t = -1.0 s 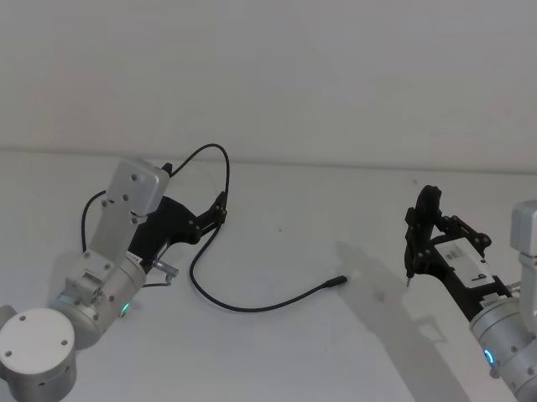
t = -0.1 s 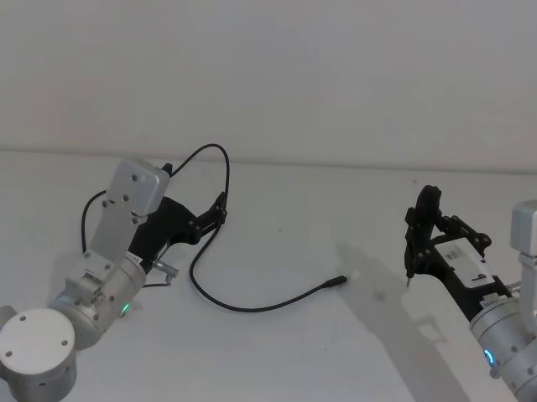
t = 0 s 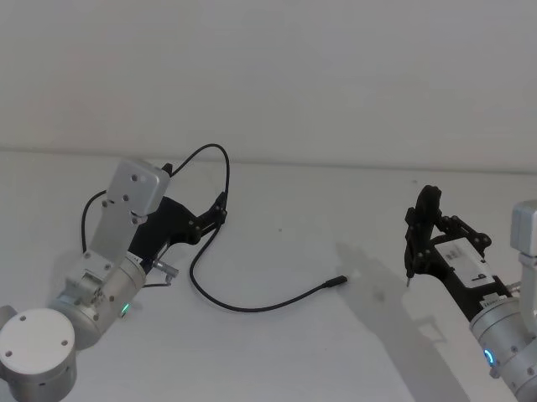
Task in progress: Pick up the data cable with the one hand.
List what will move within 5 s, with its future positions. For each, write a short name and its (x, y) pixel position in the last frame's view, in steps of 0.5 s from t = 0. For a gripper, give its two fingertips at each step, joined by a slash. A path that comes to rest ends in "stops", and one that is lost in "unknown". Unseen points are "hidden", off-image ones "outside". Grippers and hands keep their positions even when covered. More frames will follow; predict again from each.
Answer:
left gripper: (169, 165)/(224, 193) (185, 168)/(239, 199) (226, 184)/(272, 227) (251, 210)/(291, 260) (261, 222)/(296, 274) (267, 234)/(298, 286) (275, 244)/(301, 295) (280, 251)/(305, 302) (280, 255)/(307, 304) (277, 257)/(304, 301) (280, 264)/(298, 294)

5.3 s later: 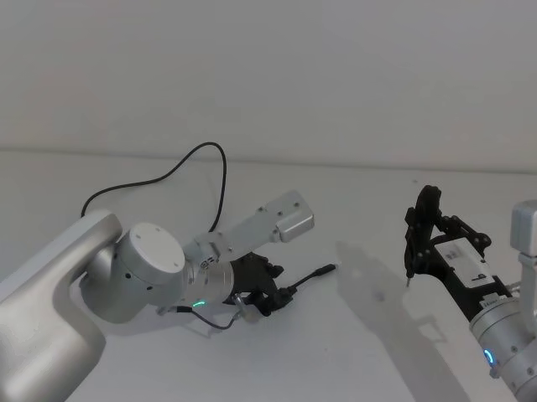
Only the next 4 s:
black data cable: (196, 233) (193, 231) (192, 228) (197, 224) (202, 220) stops
black electric screwdriver: (420, 230) (420, 230) (421, 226) (426, 201) (434, 163) (427, 147) (414, 149) (408, 148) (408, 147)
left gripper: (282, 269)/(295, 290) (284, 273)/(292, 286) (288, 272)/(292, 279) (298, 253)/(303, 260) (300, 238)/(305, 246) (300, 234)/(305, 242) stops
right gripper: (411, 212)/(432, 211) (411, 212)/(432, 211) (412, 208)/(433, 207) (417, 183)/(438, 182) (425, 143)/(446, 143) (420, 126)/(441, 128) (409, 127)/(428, 132) (404, 126)/(423, 131) (404, 126)/(423, 131)

